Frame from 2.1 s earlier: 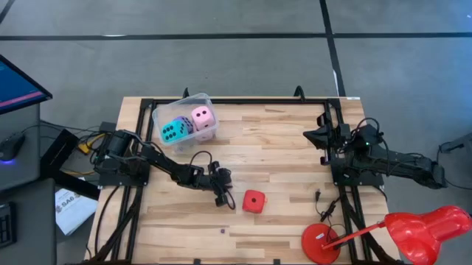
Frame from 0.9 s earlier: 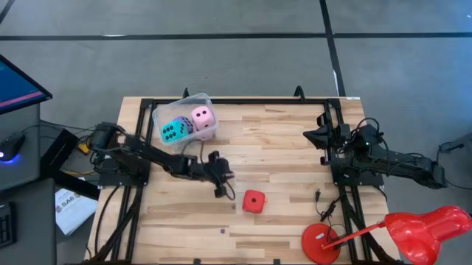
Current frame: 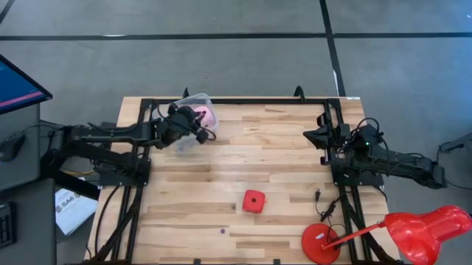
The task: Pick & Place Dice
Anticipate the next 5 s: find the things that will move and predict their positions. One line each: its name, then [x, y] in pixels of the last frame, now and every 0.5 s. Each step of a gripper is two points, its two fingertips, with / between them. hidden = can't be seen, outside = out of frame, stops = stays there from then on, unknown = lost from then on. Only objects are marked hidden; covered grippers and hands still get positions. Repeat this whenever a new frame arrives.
robot's left gripper: [202, 113]/[204, 114] [184, 110]/[187, 111] [182, 109]/[188, 111] [181, 109]/[190, 113] [184, 109]/[191, 113] [207, 116]/[211, 121] [221, 148]/[222, 155] [224, 178]/[223, 185] [229, 187]/[228, 193] [230, 189]/[229, 195] [231, 183]/[229, 196]

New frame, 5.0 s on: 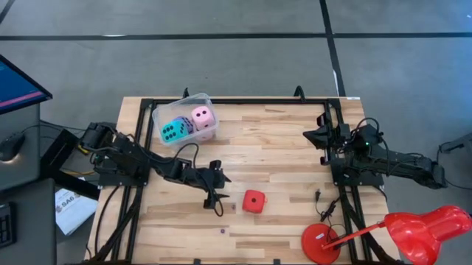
robot's left gripper: [231, 183]/[229, 196] [233, 187]/[231, 202] [233, 199]/[230, 213] [236, 202]/[232, 216] [235, 204]/[232, 214] [234, 207]/[233, 211] [234, 208]/[234, 210] [235, 202]/[234, 204] [232, 174]/[232, 176] [218, 141]/[219, 143] [204, 117]/[206, 119]

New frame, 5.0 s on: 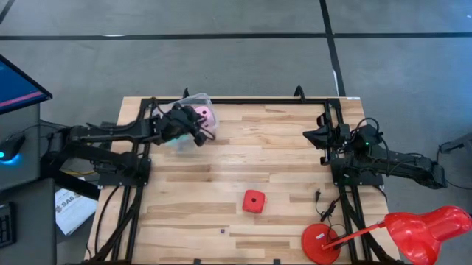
robot's left gripper: [204, 117]/[206, 119] [187, 111]/[189, 112] [182, 110]/[185, 111] [181, 110]/[186, 112] [184, 108]/[188, 110] [185, 108]/[189, 110] [200, 117]/[201, 118] [218, 152]/[218, 152] [225, 193]/[225, 193] [233, 216]/[233, 216] [227, 221]/[227, 221]

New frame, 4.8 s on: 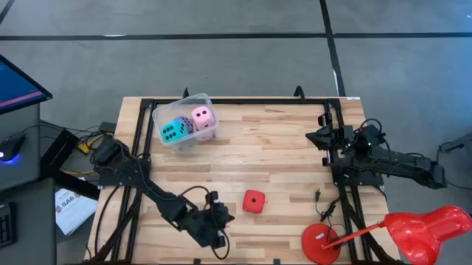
robot's left gripper: [234, 219]/[234, 219] [225, 223]/[225, 223] [222, 224]/[222, 227] [225, 220]/[227, 233] [224, 222]/[225, 237] [224, 226]/[224, 240] [223, 229]/[223, 239] [222, 232]/[222, 236] [223, 233]/[223, 236] [224, 231]/[224, 233] [218, 206]/[218, 208]

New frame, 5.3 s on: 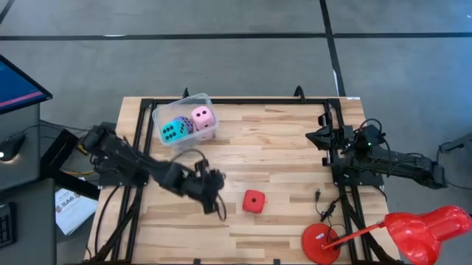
robot's left gripper: [221, 185]/[221, 187] [208, 130]/[210, 131] [186, 106]/[188, 107] [174, 109]/[177, 110] [175, 110]/[180, 111] [194, 103]/[194, 103] [218, 126]/[218, 126] [209, 139]/[209, 139] [192, 140]/[192, 140] stops
robot's right gripper: [306, 134]/[306, 134] [306, 134]/[306, 134] [306, 134]/[306, 134] [306, 134]/[306, 134] [306, 134]/[306, 134] [306, 134]/[306, 134] [302, 135]/[302, 135] [299, 130]/[299, 130] [300, 127]/[300, 127] [288, 125]/[288, 125] [272, 140]/[272, 140]

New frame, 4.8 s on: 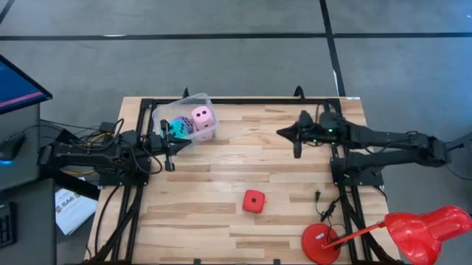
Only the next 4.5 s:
large red die: [254, 202] [254, 202] [254, 202] [253, 202] [246, 201] stops
robot's right gripper: [278, 132]/[278, 132] [265, 157]/[265, 157] [270, 187]/[270, 187] [265, 199]/[265, 199] [257, 199]/[257, 199] [256, 188]/[256, 188] [268, 192]/[268, 192] [267, 197]/[269, 191] [263, 196]/[267, 185] [262, 202]/[265, 192]

